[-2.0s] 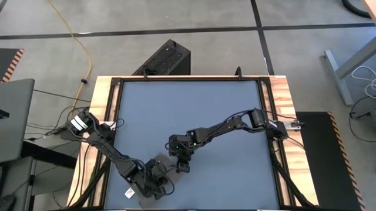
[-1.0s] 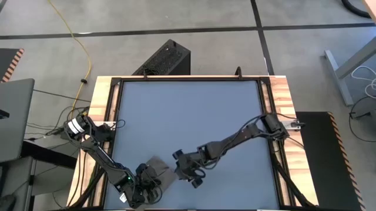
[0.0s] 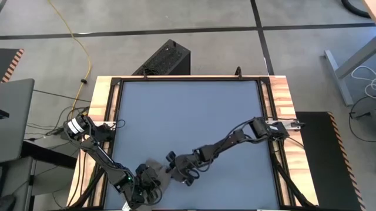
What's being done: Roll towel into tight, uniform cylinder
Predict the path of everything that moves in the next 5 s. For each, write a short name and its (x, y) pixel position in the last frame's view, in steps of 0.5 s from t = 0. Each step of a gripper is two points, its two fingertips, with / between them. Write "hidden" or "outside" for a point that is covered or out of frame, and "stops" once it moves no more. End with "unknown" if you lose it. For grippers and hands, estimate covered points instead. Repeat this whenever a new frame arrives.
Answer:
gray towel: (150, 184) (162, 182) (169, 178) (176, 175) (179, 175) stops
robot's left gripper: (159, 184)/(159, 184) (167, 180)/(167, 180) (182, 173)/(182, 173) (179, 180)/(179, 180) (176, 186)/(176, 186) stops
robot's right gripper: (171, 175)/(167, 169) (184, 169)/(184, 169) (205, 170)/(205, 170) (204, 169)/(203, 169) (200, 169)/(200, 168) (199, 170)/(198, 169) (200, 163)/(199, 161) (215, 164)/(214, 162) (205, 171)/(204, 170) (205, 172)/(200, 166) (199, 170)/(194, 164)

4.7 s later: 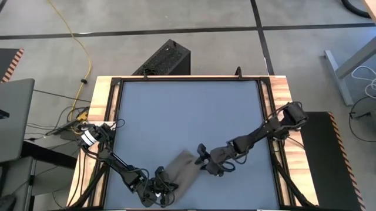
robot's left gripper: (176, 187)/(176, 187) (175, 188)/(175, 188) (174, 192)/(174, 192) (172, 187)/(172, 187) (186, 185)/(186, 185) (191, 186)/(191, 186) (185, 186)/(185, 186) (184, 187)/(184, 187) (184, 188)/(184, 188) (179, 185)/(179, 185) (171, 178)/(171, 178)
robot's right gripper: (200, 170)/(195, 164) (196, 170)/(193, 166) (202, 176)/(201, 174) (201, 172)/(200, 171) (199, 172)/(199, 170) (200, 172)/(199, 170) (200, 171)/(196, 164) (189, 165)/(185, 159) (185, 166)/(182, 160) (187, 162)/(186, 162) (188, 162)/(188, 161)

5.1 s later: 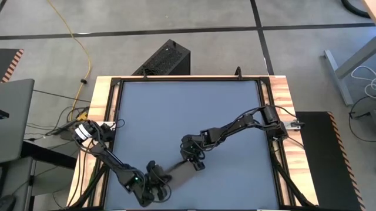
robot's left gripper: (170, 177)/(170, 177) (170, 174)/(170, 174) (169, 172)/(169, 172) (168, 172)/(168, 172) (164, 168)/(164, 168) (167, 176)/(167, 176) (165, 177)/(165, 177) (165, 177)/(165, 177) (164, 175)/(164, 175) (160, 175)/(160, 175) (158, 194)/(158, 194)
robot's right gripper: (188, 162)/(188, 161) (185, 153)/(184, 150) (185, 171)/(183, 167) (181, 171)/(180, 167) (183, 170)/(183, 167) (183, 170)/(183, 167) (182, 167)/(182, 164) (187, 163)/(186, 160) (188, 160)/(188, 157) stops

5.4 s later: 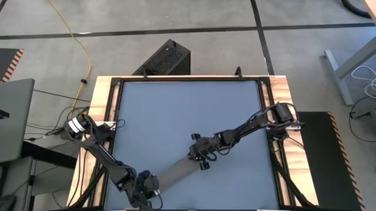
gray towel: (175, 174) (176, 173) (176, 172) (166, 173) (160, 173) (159, 174) (156, 174) (150, 174) (147, 173) (145, 172) (143, 172)
robot's left gripper: (156, 197)/(156, 197) (163, 190)/(163, 190) (170, 173)/(170, 173) (158, 181)/(158, 181) (151, 183)/(151, 183) (170, 170)/(170, 170) (179, 166)/(179, 166) (155, 159)/(155, 159) (167, 176)/(167, 176) (158, 192)/(158, 192) (176, 185)/(176, 185)
robot's right gripper: (188, 158)/(188, 155) (192, 159)/(191, 156) (200, 181)/(199, 179) (184, 162)/(183, 160) (179, 144)/(179, 142) (198, 161)/(197, 159) (202, 163)/(202, 161) (202, 161)/(201, 159) (202, 161)/(202, 160) (203, 167)/(203, 165) (202, 165)/(202, 163)

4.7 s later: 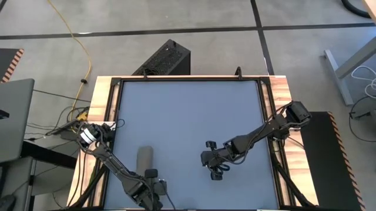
robot's left gripper: (158, 191)/(158, 191) (190, 174)/(190, 174) (168, 137)/(168, 137) (145, 128)/(145, 128) (146, 129)/(146, 129) (146, 134)/(146, 134) stops
robot's right gripper: (203, 167)/(202, 165) (204, 162)/(203, 160) (214, 131)/(214, 130) (223, 128)/(223, 127) (232, 121)/(232, 121) (233, 118)/(233, 117) stops

